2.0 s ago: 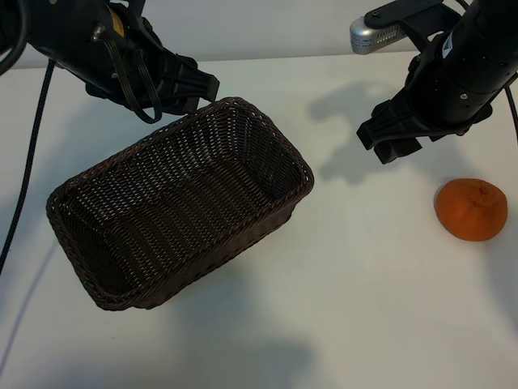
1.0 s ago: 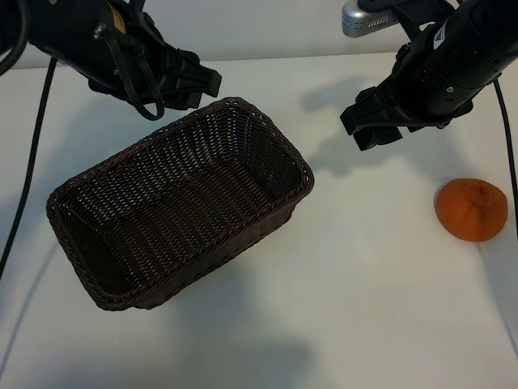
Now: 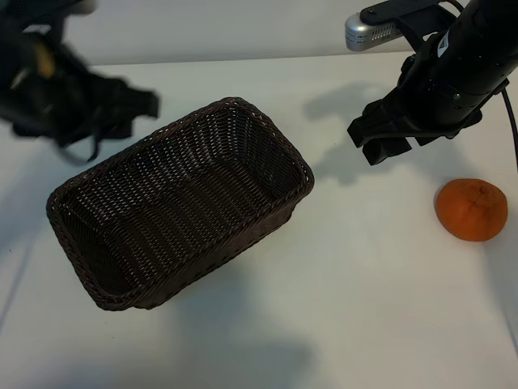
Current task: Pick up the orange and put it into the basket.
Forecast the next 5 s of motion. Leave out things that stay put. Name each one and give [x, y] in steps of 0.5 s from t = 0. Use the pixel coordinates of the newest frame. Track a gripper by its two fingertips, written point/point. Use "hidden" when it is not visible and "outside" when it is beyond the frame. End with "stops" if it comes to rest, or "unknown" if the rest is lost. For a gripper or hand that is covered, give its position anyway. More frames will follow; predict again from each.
dark brown wicker basket: [180, 203] [180, 203] [180, 203] [180, 203] [180, 203] [183, 201] [188, 197] [193, 194] [191, 176] [192, 178] [210, 154]
robot's left gripper: [80, 122]/[129, 124] outside/[46, 201] [20, 226]/[62, 204] [46, 274]/[85, 251] [52, 266]/[88, 242] [77, 270]/[110, 248] [99, 255]/[109, 249] [103, 236]/[112, 230] [87, 212]/[97, 206] [86, 210]/[95, 204] [108, 184]/[117, 178]
robot's right gripper: [373, 155]/[415, 140] [376, 160]/[418, 144] [377, 162]/[418, 146] [377, 162]/[418, 147] [377, 163]/[419, 147] [380, 164]/[418, 150] [381, 165]/[418, 151] stops

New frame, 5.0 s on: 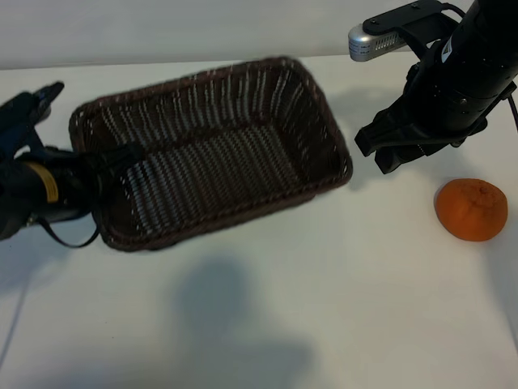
dark brown wicker basket: [210, 154] [238, 166] [214, 161] [235, 171] [243, 144] [249, 139] [255, 152] [255, 157] [256, 162] stops
robot's left gripper: [108, 184]/[117, 178] [123, 177]/[134, 173] [98, 165]/[108, 162] [133, 174]/[142, 171] [148, 137]/[156, 134] [153, 139]/[161, 136] [165, 156]/[173, 153] [165, 157]/[173, 154] [165, 159]/[173, 156] [161, 167]/[185, 157] [152, 163]/[186, 149]

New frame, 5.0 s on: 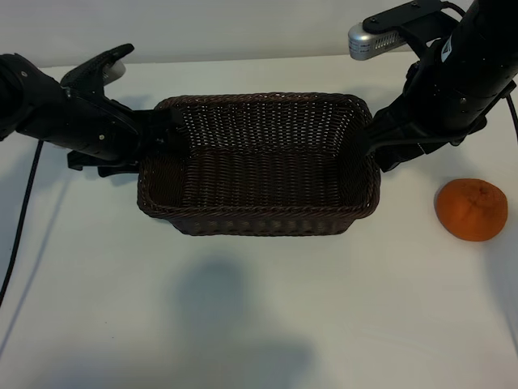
robot's left gripper: [153, 163]/[188, 150] [135, 155]/[172, 143] [117, 140]/[155, 130] [11, 116]/[60, 113] outside outside outside outside outside outside outside

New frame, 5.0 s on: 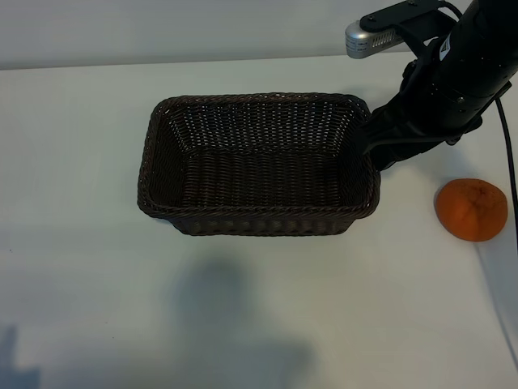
orange: [471, 209] [471, 209] [471, 209] [471, 209] [471, 209] [471, 211] [475, 187] [479, 162] [472, 141] [404, 140] [336, 139]
robot's right gripper: [380, 162]/[416, 147] [429, 126]/[471, 116] [511, 160]/outside [480, 179]/outside [474, 185]/[514, 184] [466, 204]/[500, 204] [479, 211]/[486, 211] [487, 167]/[493, 167] [490, 129]/[497, 129] [425, 101]/[431, 101] [337, 119]/[342, 118]

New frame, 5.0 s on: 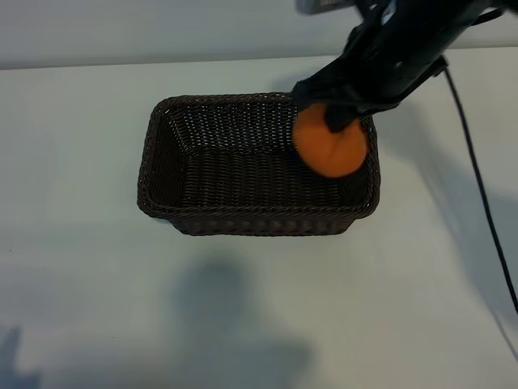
orange: [330, 139] [299, 171] [299, 181] [299, 184] [300, 190] stops
robot's right gripper: [333, 122]/[338, 121] [299, 162]/[304, 161] [298, 170]/[303, 168] [296, 174]/[306, 170] [280, 180]/[313, 168] [279, 122]/[315, 107] [396, 84]/[436, 73] outside outside outside outside

